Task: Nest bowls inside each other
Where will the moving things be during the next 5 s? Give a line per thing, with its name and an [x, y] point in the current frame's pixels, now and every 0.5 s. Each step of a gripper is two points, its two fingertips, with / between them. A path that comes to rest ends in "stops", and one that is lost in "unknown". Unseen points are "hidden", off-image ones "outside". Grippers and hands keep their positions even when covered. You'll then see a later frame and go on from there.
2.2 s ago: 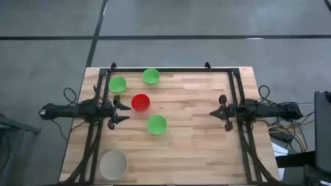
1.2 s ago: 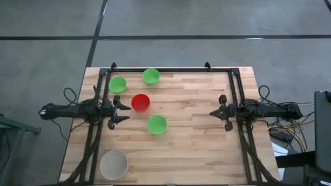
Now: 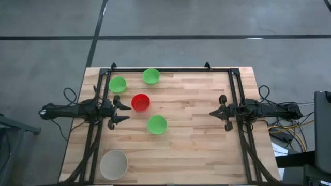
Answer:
left gripper: [131, 108]/[130, 117] [131, 108]/[130, 117] [131, 108]/[130, 117] [131, 109]/[130, 117] [131, 109]/[130, 118] [131, 108]/[130, 116] [128, 103]/[127, 110] [121, 95]/[121, 103] [114, 89]/[117, 96] [109, 87]/[113, 93] [114, 86]/[117, 93]

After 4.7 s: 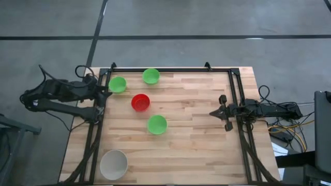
left gripper: [108, 87]/[113, 93] [117, 86]/[121, 93] [138, 91]/[138, 100] [130, 86]/[131, 95] [122, 82]/[124, 90] [114, 78]/[116, 85] [115, 77]/[117, 84] [116, 76]/[118, 83] [117, 77]/[119, 84] [117, 78]/[119, 84] [118, 80]/[119, 83]

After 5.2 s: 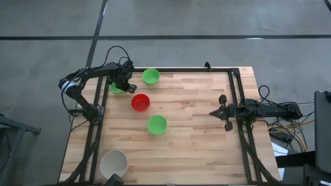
green bowl: [118, 86] [118, 86] [117, 86] [117, 86] [117, 86] [116, 86] [115, 88] [116, 93] [116, 98] [119, 104] [121, 111]
left gripper: [118, 81]/[119, 83] [118, 81]/[118, 82] [118, 81]/[118, 82] [118, 81]/[118, 82] [118, 80]/[118, 82] [116, 80]/[117, 82] [116, 82]/[117, 84] [118, 87]/[118, 89] [118, 93]/[118, 94] [121, 99]/[121, 100] [123, 106]/[123, 107]

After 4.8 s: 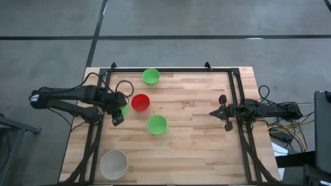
green bowl: [120, 108] [122, 115] [120, 125] [114, 137] [115, 144] [117, 149] [115, 154] [113, 159] [113, 162] stops
left gripper: [123, 103]/[122, 104] [125, 110]/[124, 112] [123, 121]/[122, 122] [117, 133]/[116, 134] [117, 142]/[116, 143] [118, 148]/[117, 149] [116, 153]/[115, 154] [114, 158]/[114, 160] [114, 162]/[114, 163] stops

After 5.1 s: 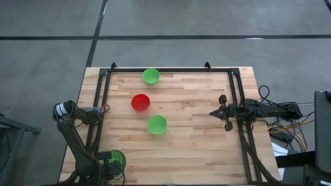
left gripper: [113, 161]/[113, 164] [113, 160]/[114, 165] [114, 160]/[116, 166] [114, 160]/[116, 166] [114, 160]/[116, 166] [114, 159]/[116, 166] [114, 159]/[117, 166] [113, 160]/[117, 167] [114, 158]/[118, 166] [120, 151]/[125, 159] [129, 139]/[134, 147]

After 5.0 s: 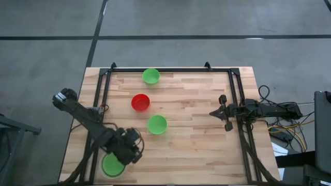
left gripper: [129, 139]/[134, 147] [144, 123]/[146, 131] [147, 115]/[148, 123] [149, 114]/[149, 122] [151, 114]/[151, 122] [153, 114]/[152, 122] [155, 115]/[153, 123] [156, 116]/[154, 123] [156, 117]/[154, 123] [156, 120]/[155, 123] [155, 120]/[155, 122]

